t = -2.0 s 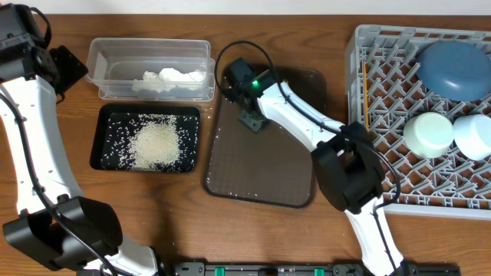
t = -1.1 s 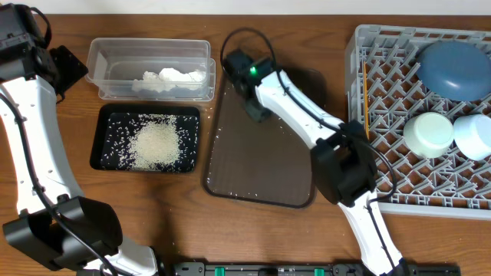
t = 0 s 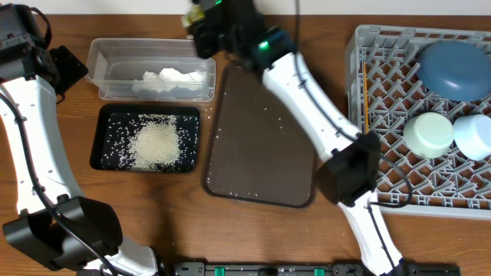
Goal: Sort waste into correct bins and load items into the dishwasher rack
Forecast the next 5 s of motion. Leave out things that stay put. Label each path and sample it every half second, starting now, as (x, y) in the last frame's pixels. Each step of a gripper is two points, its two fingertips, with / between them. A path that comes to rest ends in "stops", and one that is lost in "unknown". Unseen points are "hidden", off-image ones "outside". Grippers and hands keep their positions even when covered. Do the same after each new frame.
yellow-green snack wrapper: (194, 18) (154, 48) hidden (174, 69) stops
right gripper: (193, 21)/(198, 15) (156, 55)/(166, 45) (174, 66)/(197, 48) (222, 54)/(247, 38) (322, 57)/(349, 41) (354, 64)/(386, 51) (343, 73)/(378, 68) (337, 76)/(375, 73) (325, 85)/(366, 78) (316, 119)/(360, 107) (324, 155)/(371, 141)

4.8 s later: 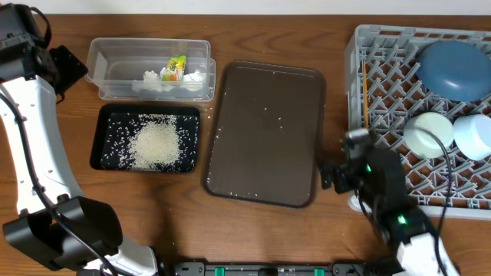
left gripper: (32, 67)/(63, 48) (32, 67)/(63, 48) (32, 67)/(63, 48) (32, 67)/(63, 48) (32, 67)/(63, 48) (32, 67)/(63, 48) (42, 88)/(76, 69) (67, 113)/(107, 99) (99, 137)/(146, 130) (113, 149)/(162, 145) (115, 153)/(163, 150)
right gripper: (319, 146)/(364, 132) (330, 166)/(379, 152) (336, 166)/(385, 154) (341, 164)/(389, 153) (346, 161)/(393, 151) stops

